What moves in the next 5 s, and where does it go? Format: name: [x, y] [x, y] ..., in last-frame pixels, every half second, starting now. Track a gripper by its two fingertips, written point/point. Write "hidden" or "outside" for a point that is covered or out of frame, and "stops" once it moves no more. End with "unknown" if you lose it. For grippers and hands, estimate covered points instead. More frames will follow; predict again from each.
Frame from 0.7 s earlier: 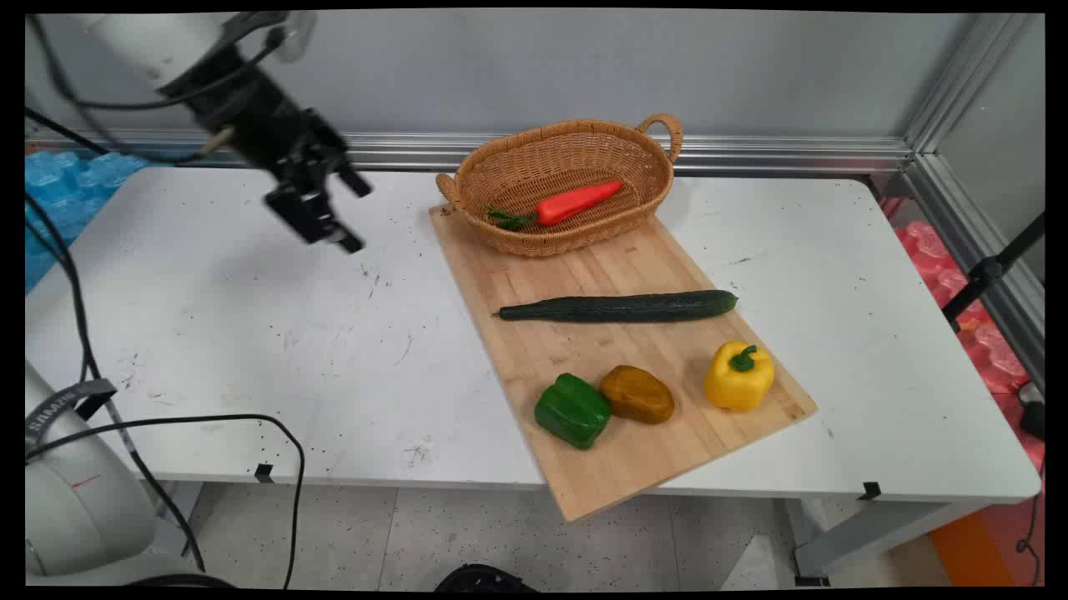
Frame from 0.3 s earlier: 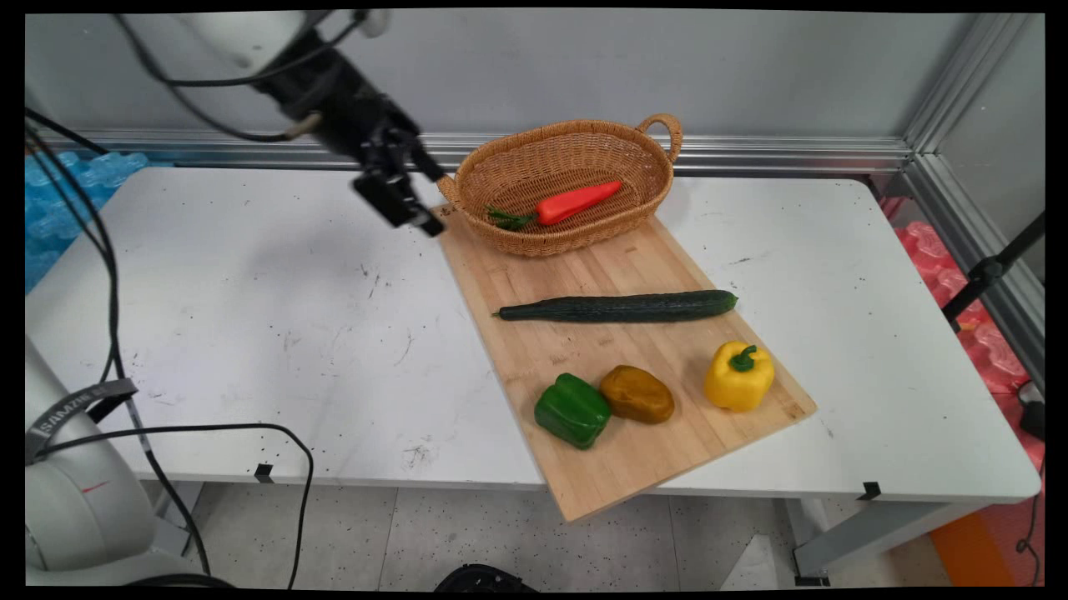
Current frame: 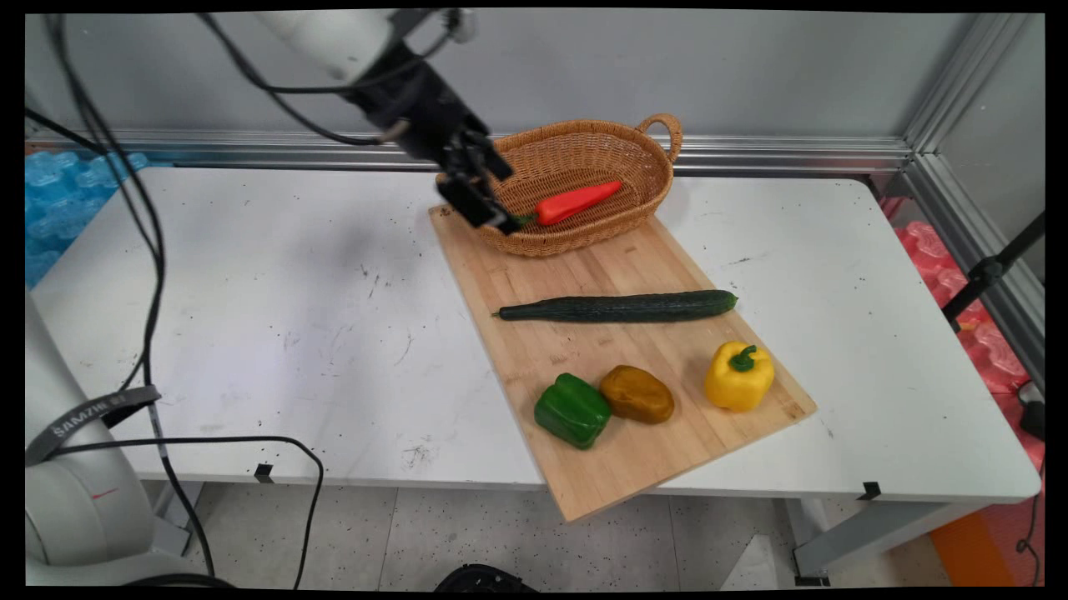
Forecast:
dark green cucumber: [617, 308] [617, 308] [617, 308] [618, 309] [621, 312] [616, 290] [601, 234] [569, 168] [540, 116] [528, 88] [531, 108]
black robot gripper: [512, 227]/[507, 173] [567, 260]/[562, 206] [600, 292]/[595, 240] [612, 322]/[609, 275] [609, 323]/[614, 300] [599, 301]/[606, 278] [576, 243]/[587, 222] [544, 176]/[556, 156] [519, 122]/[530, 103] [511, 95]/[521, 76] [512, 113]/[524, 95]

